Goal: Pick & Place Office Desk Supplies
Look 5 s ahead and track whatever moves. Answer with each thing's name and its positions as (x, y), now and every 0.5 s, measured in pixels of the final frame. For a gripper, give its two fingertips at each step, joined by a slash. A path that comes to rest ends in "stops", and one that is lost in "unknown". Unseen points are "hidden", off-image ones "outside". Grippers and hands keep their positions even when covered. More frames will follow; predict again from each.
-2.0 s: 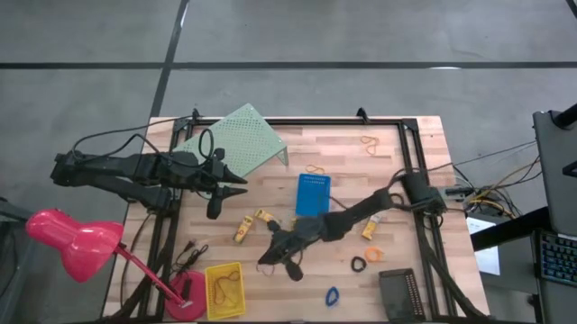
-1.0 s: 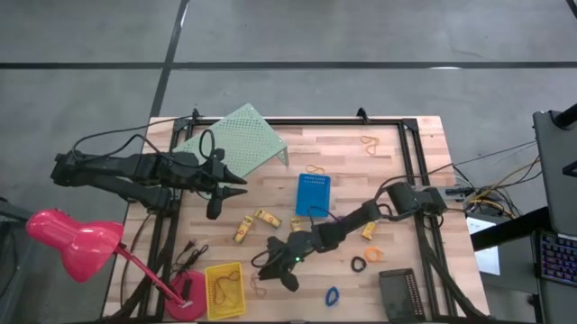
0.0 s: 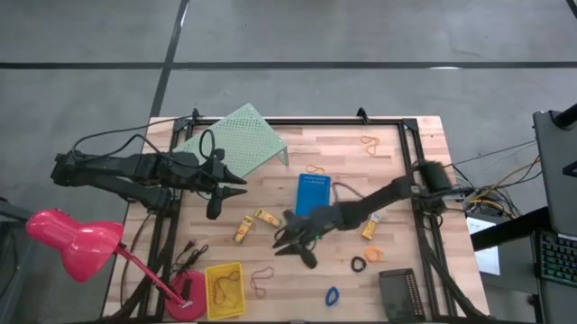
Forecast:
robot's left gripper: (247, 184)/(247, 191) (246, 184)/(246, 192) (246, 184)/(246, 192) (246, 184)/(246, 192) (246, 184)/(246, 192) (249, 195)/(248, 203) (269, 222)/(269, 229) (265, 241)/(266, 248) (261, 257)/(262, 270) (261, 272)/(258, 287) (265, 271)/(262, 283)
robot's right gripper: (275, 255)/(273, 249) (320, 218)/(319, 212) (341, 209)/(340, 203) stops

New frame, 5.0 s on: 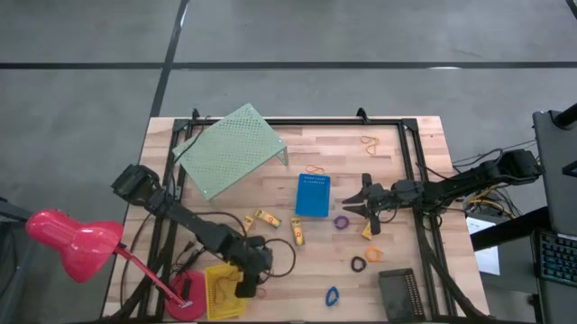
red rubber band: (261, 282) (261, 282) (261, 282) (261, 282) (261, 282) (261, 283) hidden hidden hidden hidden (224, 286)
robot's left gripper: (265, 271)/(262, 283) (263, 263)/(262, 273) (260, 265)/(259, 276) (260, 271)/(259, 281) (261, 274)/(261, 274) (264, 273)/(264, 274) (258, 264)/(258, 264) (235, 265)/(235, 265) (224, 278)/(224, 278) (223, 287)/(223, 287) (221, 285)/(223, 286)

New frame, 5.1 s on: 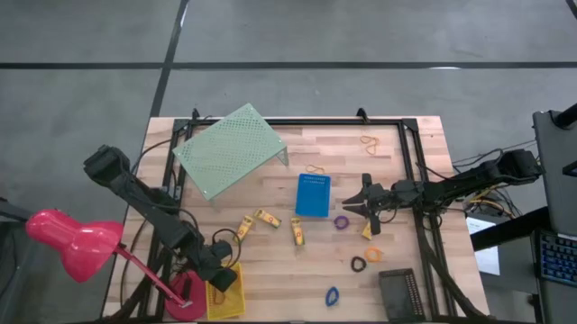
robot's left gripper: (221, 284)/(224, 287) (221, 284)/(226, 289) (247, 253)/(247, 262) (239, 207)/(235, 218) (221, 193)/(217, 204) (211, 190)/(206, 201) (211, 190)/(206, 201) (216, 195)/(212, 206) (217, 196)/(213, 207) (218, 198)/(214, 209) (219, 201)/(216, 212)
robot's right gripper: (342, 208)/(342, 204) (342, 208)/(341, 204) (342, 208)/(342, 205) (342, 208)/(341, 204) (342, 208)/(342, 204) (342, 208)/(342, 204) (342, 208)/(342, 204) (342, 208)/(341, 204) (342, 208)/(342, 204) (342, 207)/(341, 204) (357, 167)/(355, 165)

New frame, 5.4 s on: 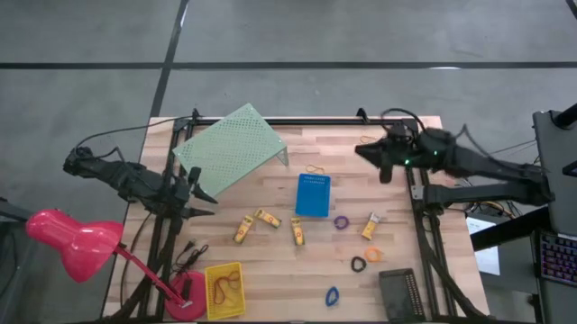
robot's right gripper: (354, 153)/(354, 150) (366, 123)/(369, 119) (370, 127)/(373, 125) (372, 131)/(375, 129) (366, 128)/(369, 126) (366, 135)/(369, 134) (375, 140)/(378, 140) (371, 143)/(374, 142) (373, 146)/(376, 145) (374, 146)/(374, 146) (372, 139)/(372, 139)

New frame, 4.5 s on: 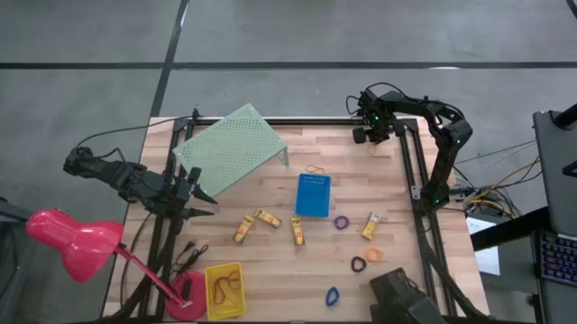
orange rubber band: (371, 145) (371, 135) (368, 122) (347, 116) (330, 167) (320, 218) (299, 247) (266, 270) (241, 281) (232, 283) (233, 283)
robot's right gripper: (374, 146)/(374, 146) (372, 139)/(372, 139) (367, 120)/(367, 120) (350, 106)/(350, 106) (331, 156)/(331, 156) (324, 215)/(324, 215) (302, 244)/(302, 244) (263, 268)/(263, 268) (238, 282)/(238, 282) (231, 287)/(231, 287) (236, 287)/(236, 287)

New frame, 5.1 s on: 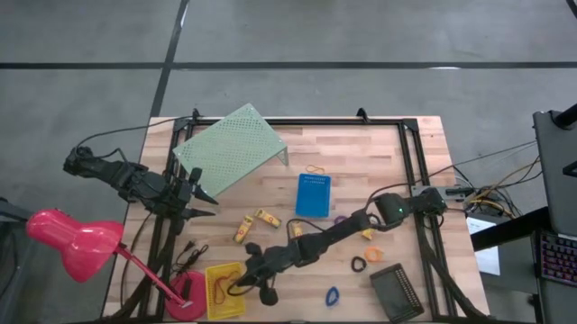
robot's right gripper: (237, 286)/(237, 286) (237, 287)/(237, 286) (237, 290)/(236, 284) (230, 289)/(228, 283) (239, 274)/(237, 267) (301, 234)/(300, 228) (347, 211)/(347, 206) (359, 203)/(362, 202) (362, 207)/(368, 209) (363, 220)/(376, 225) (367, 222)/(380, 228)

